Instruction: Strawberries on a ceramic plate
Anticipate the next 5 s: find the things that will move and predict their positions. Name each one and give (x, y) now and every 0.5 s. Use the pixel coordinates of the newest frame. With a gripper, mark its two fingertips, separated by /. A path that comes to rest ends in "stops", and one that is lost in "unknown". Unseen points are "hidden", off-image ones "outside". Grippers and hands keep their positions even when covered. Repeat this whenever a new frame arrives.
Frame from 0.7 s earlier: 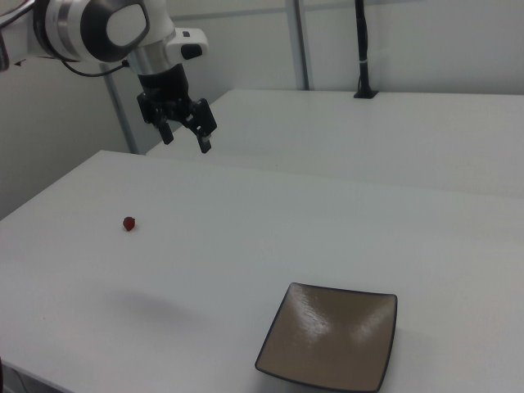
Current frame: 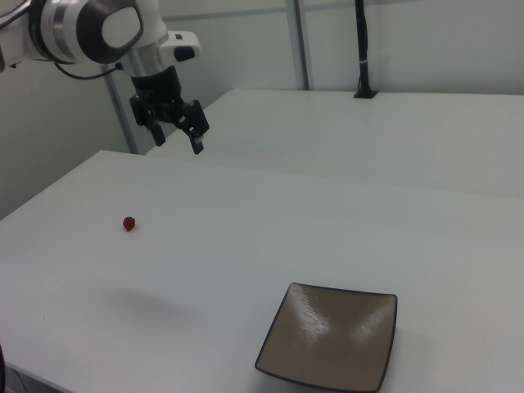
red strawberry: (129, 223) (129, 223) (129, 223) (129, 223) (129, 223) (129, 223) (129, 223) (130, 219) (130, 215) (136, 201) (160, 208)
gripper: (198, 152)/(164, 145) (167, 158)/(132, 154) (154, 173)/(122, 169) (155, 188)/(124, 185) (149, 208)/(118, 205) (139, 217)/(109, 217) (144, 221)/(114, 221) (141, 224)/(123, 225) (137, 221)/(127, 222) (141, 201)/(131, 201) (161, 202)/(151, 202)

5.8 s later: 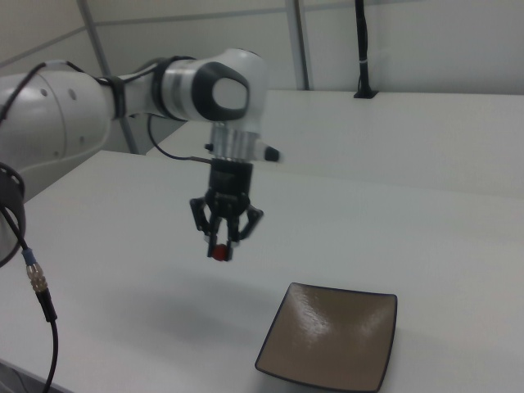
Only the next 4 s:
red strawberry: (220, 252) (263, 289) (305, 326) (318, 337) (328, 346) (338, 355) stops
gripper: (226, 260)/(212, 257) (271, 309)/(256, 303) (310, 334)/(294, 328) (341, 353)/(324, 348) (358, 351)/(310, 338) (356, 333)/(306, 322) (323, 257)/(274, 250) (232, 182)/(190, 171) (158, 153)/(120, 146)

